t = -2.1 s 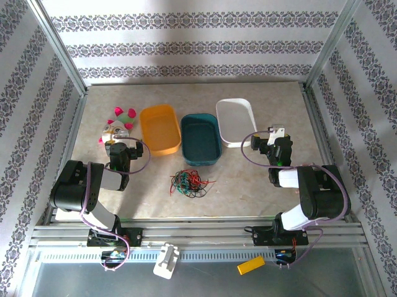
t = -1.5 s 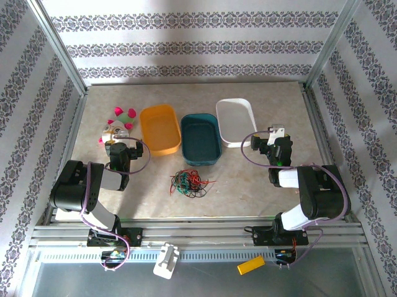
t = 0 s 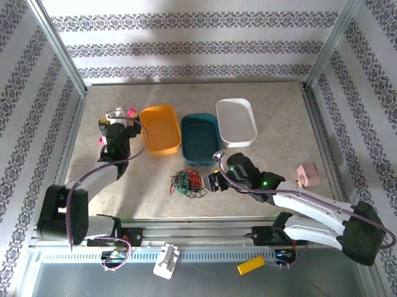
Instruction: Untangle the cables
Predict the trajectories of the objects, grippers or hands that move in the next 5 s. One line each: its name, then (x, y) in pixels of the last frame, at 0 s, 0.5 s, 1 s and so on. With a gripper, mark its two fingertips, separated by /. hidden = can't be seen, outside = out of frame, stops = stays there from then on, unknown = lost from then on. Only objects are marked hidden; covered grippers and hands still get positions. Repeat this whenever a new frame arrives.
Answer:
short red cable: (196, 179) (196, 179) (196, 179) (197, 179) (210, 174) (246, 154) (287, 132) (283, 117) (251, 108) (232, 124) (234, 125)
robot's left gripper: (108, 119)/(132, 116) (146, 151)/(166, 152) (162, 173)/(180, 176) (170, 176)/(186, 180) (174, 176)/(181, 178) (175, 175)/(180, 177) (176, 175)/(177, 175) stops
robot's right gripper: (204, 178)/(215, 173) (196, 181)/(202, 178) (199, 183)/(200, 182) (202, 179)/(202, 179) (226, 159)/(226, 159) (274, 146)/(274, 146) (304, 129)/(305, 129) (290, 96)/(291, 96) (250, 89)/(251, 89) (234, 124)/(235, 124) (232, 116)/(245, 119)

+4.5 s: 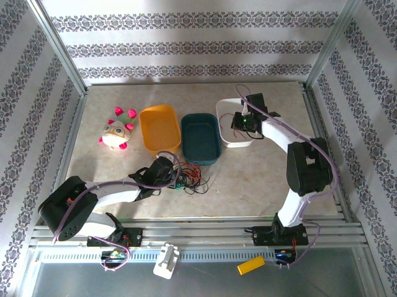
red cable: (192, 173) (192, 173) (192, 173) (198, 169) (211, 161) (225, 150) (237, 132) (250, 114) (252, 111) (238, 129) (238, 127)
robot's right gripper: (235, 123)/(235, 123) (232, 117)/(245, 120) (200, 171)/(212, 167) (196, 175)/(203, 173) (216, 156)/(216, 156) (266, 150)/(266, 150) (294, 153)/(295, 153) (295, 120)/(295, 120) (271, 81)/(271, 81) (235, 119)/(240, 121) (243, 117)/(255, 121)

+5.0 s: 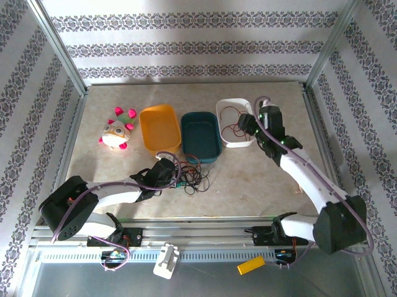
long red cable: (187, 169) (187, 169) (187, 169) (189, 172) (203, 169) (236, 166) (261, 161) (274, 149) (275, 129) (263, 125) (251, 122)
robot's left gripper: (173, 173)/(174, 173) (173, 173)/(174, 173) (176, 174)/(177, 174) (179, 176)/(180, 177) (177, 177)/(181, 178) (177, 177)/(180, 178) (176, 176)/(184, 178) (176, 175)/(182, 177) (177, 175)/(177, 175) stops
robot's right gripper: (243, 118)/(255, 122) (200, 169)/(210, 168) (198, 163)/(206, 162) (200, 164)/(201, 164) (217, 148)/(217, 148) (286, 139)/(287, 139) (330, 148)/(330, 148) (330, 123)/(330, 123) (338, 89)/(339, 89) (335, 45)/(335, 45) (296, 24)/(297, 24)

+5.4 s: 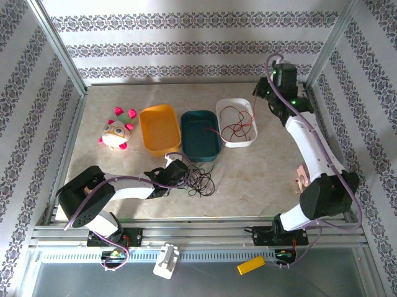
long red cable: (241, 119) (236, 124) (233, 127) (233, 128) (233, 129) (233, 130) (233, 130) (233, 130) (233, 130) (234, 127) (237, 123)
robot's right gripper: (262, 83)/(262, 83) (239, 113)/(239, 113) (227, 114)/(241, 117) (227, 113)/(242, 115) (218, 133)/(229, 133) (228, 129)/(228, 129) (246, 123)/(246, 123) (230, 126)/(240, 129) (227, 120)/(236, 125) (230, 126)/(231, 126) (242, 109)/(242, 110)

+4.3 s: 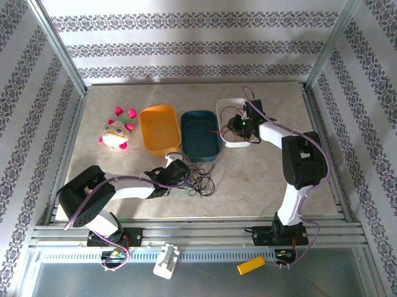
black cable: (202, 183) (202, 183) (202, 183) (202, 183) (202, 183) (202, 183) (202, 183) (210, 178) (231, 174) (250, 171) (265, 157)
robot's right gripper: (229, 126)/(232, 129) (235, 114)/(235, 115) (240, 108)/(241, 108) (234, 121)/(240, 124) (247, 118)/(258, 122) (213, 180)/(222, 178) (210, 187)/(215, 186) (219, 176)/(219, 176) (264, 172)/(264, 172) (289, 181)/(290, 181) (316, 158)/(316, 159)

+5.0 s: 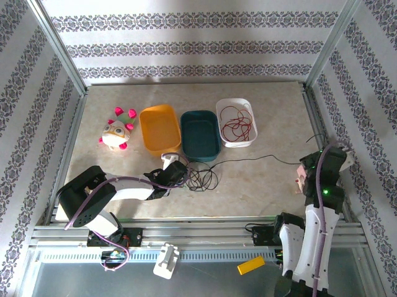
black cable: (265, 157) (273, 107) (256, 86) (221, 103) (212, 115) (207, 127) (203, 140) stops
black cable: (202, 177) (202, 176) (202, 175) (201, 175) (200, 176) (200, 176) (200, 176) (200, 176) (200, 176) (204, 175) (233, 172)
robot's right gripper: (316, 159)/(316, 159) (324, 92)/(324, 92) (278, 86)/(278, 86) (233, 93)/(233, 93) (224, 107)/(224, 107) (219, 134)/(219, 134) (207, 136)/(217, 137) (207, 162)/(217, 161) (210, 178)/(219, 177) (224, 174)/(224, 174) (272, 170)/(272, 170)

